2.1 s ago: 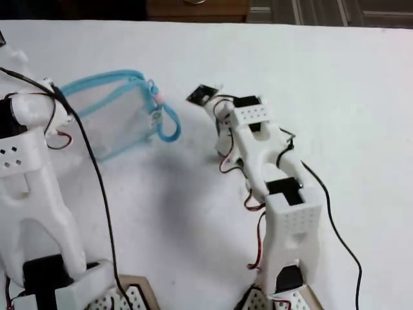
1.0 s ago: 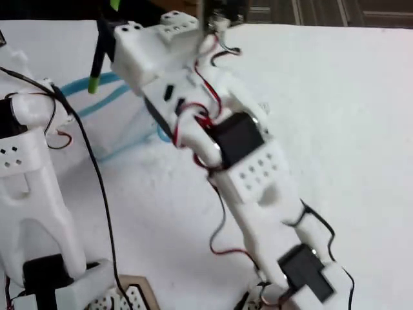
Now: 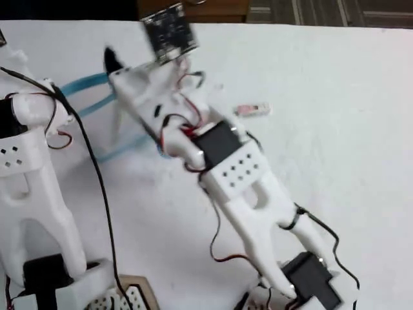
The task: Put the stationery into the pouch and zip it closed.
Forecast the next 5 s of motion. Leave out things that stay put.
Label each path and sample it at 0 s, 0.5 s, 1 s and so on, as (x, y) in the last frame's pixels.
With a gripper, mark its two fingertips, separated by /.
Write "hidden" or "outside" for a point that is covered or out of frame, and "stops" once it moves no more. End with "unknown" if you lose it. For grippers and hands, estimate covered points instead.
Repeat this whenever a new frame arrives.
green and black marker: (119, 112) (129, 119) (129, 119) (129, 119) (129, 119) (129, 119) (129, 119) (129, 119) hidden hidden (129, 119)
pink eraser: (253, 110) hidden (254, 110) (256, 112) (255, 102) (251, 85) hidden (140, 60) (102, 72) (104, 101) (106, 130)
right gripper: (108, 46)/(148, 37) (215, 49)/(254, 50) (250, 95)/(276, 104) (251, 104)/(267, 120) (252, 96)/(260, 106) (245, 101)/(256, 107) (207, 107)/(221, 107) (131, 67)/(148, 64) (103, 63)/(124, 58) (129, 57)/(156, 50) (154, 51)/(189, 42)

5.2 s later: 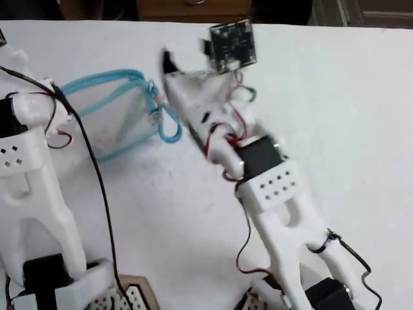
translucent blue zipper pouch: (108, 114) (108, 114) (108, 114) (109, 113) (109, 113) (110, 113) (110, 113) (110, 113) (110, 113) (133, 118) (156, 136)
green and black marker: (129, 119) (129, 119) (129, 119) (129, 118) (129, 119) (130, 119) (130, 119) (130, 119) (130, 119) (150, 130) hidden
left gripper: (65, 105)/(61, 101) (65, 105)/(61, 101) (65, 105)/(61, 101) (65, 105)/(61, 101) (65, 105)/(61, 101) (65, 105)/(61, 101) (65, 105)/(61, 101) (65, 105)/(61, 101) (65, 105)/(61, 101) (97, 75)/(73, 75) (93, 44)/(57, 54)
right gripper: (165, 48)/(203, 39) (163, 98)/(190, 88) (161, 126)/(179, 116) (165, 108)/(177, 101) (180, 89)/(189, 82) (194, 70)/(201, 63) (230, 46)/(254, 37) (241, 32)/(270, 25) (245, 21)/(272, 11) (238, 10)/(263, 3) (207, 8)/(219, 1)

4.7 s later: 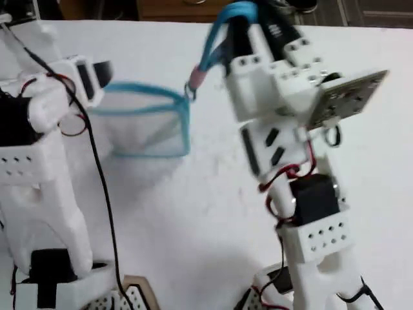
translucent blue zipper pouch: (142, 119) (165, 147) (125, 116) (168, 117) (165, 125) (157, 127) (157, 127) (152, 134) (145, 146) (144, 148) (154, 133)
left gripper: (110, 63)/(77, 65) (82, 31)/(43, 46) (50, 63)/(9, 76) (126, 136)/(89, 134) (147, 133)/(114, 130) (132, 124)/(89, 123) (157, 114)/(106, 112) (165, 108)/(127, 106) (145, 112)/(128, 110) (131, 115)/(126, 113) (125, 116)/(119, 113)
right gripper: (235, 5)/(259, 0) (189, 10)/(193, 1) (154, 0)/(161, 0) (135, 0)/(142, 0) (131, 0)/(139, 0) (130, 0)/(138, 0) (130, 0)/(138, 0) (136, 0)/(144, 0) (145, 0)/(153, 0) (158, 0)/(165, 0) (176, 0)/(182, 0)

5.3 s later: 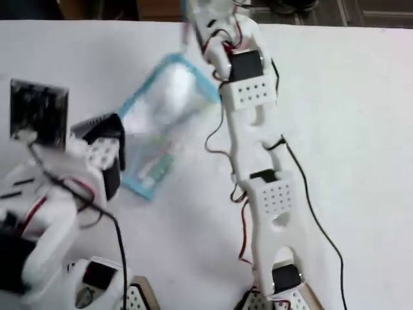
translucent blue zipper pouch: (159, 125) (146, 145) (140, 132) (138, 143) (135, 150) (131, 157) (126, 163) (120, 165) (114, 168) (110, 173) (117, 129)
green and black marker: (182, 120) hidden hidden hidden hidden hidden hidden hidden hidden (128, 134) hidden
left gripper: (121, 116)/(115, 114) (136, 114)/(102, 109) (151, 114)/(101, 110) (152, 115)/(105, 112) (139, 123)/(102, 121) (125, 131)/(99, 130) (112, 136)/(92, 136) (102, 135)/(81, 136) (91, 135)/(70, 137) (88, 132)/(68, 134) (104, 72)/(91, 73)
right gripper: (187, 0)/(193, 0) (139, 0)/(146, 0) (117, 0)/(125, 0) (110, 0)/(119, 0) (146, 0)/(155, 0) (182, 0)/(190, 0) (207, 0)/(214, 0) (214, 0)/(221, 0) (221, 0)/(229, 0) (216, 0)/(223, 0) (178, 30)/(185, 26)

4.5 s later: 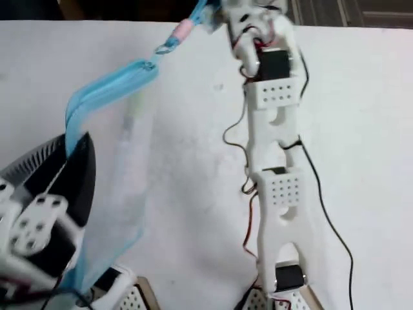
translucent blue zipper pouch: (110, 173) (117, 129) (114, 107) (141, 110) (167, 113) (183, 115) stops
green and black marker: (128, 134) hidden hidden hidden hidden (168, 102) stops
left gripper: (88, 132)/(68, 134) (104, 72)/(91, 73) (106, 44)/(96, 45) (118, 71)/(95, 70) (130, 98)/(95, 95) (112, 126)/(92, 126) (113, 162)/(106, 162) (117, 175)/(112, 175) (122, 193)/(117, 192) (125, 203)/(120, 202) (125, 203)/(120, 202)
right gripper: (216, 0)/(223, 0) (178, 30)/(185, 26) (197, 20)/(231, 10) (215, 73)/(239, 65) (234, 125)/(248, 120) (241, 170)/(248, 166) (239, 189)/(245, 186) (247, 214)/(253, 210) (249, 219)/(255, 216) stops

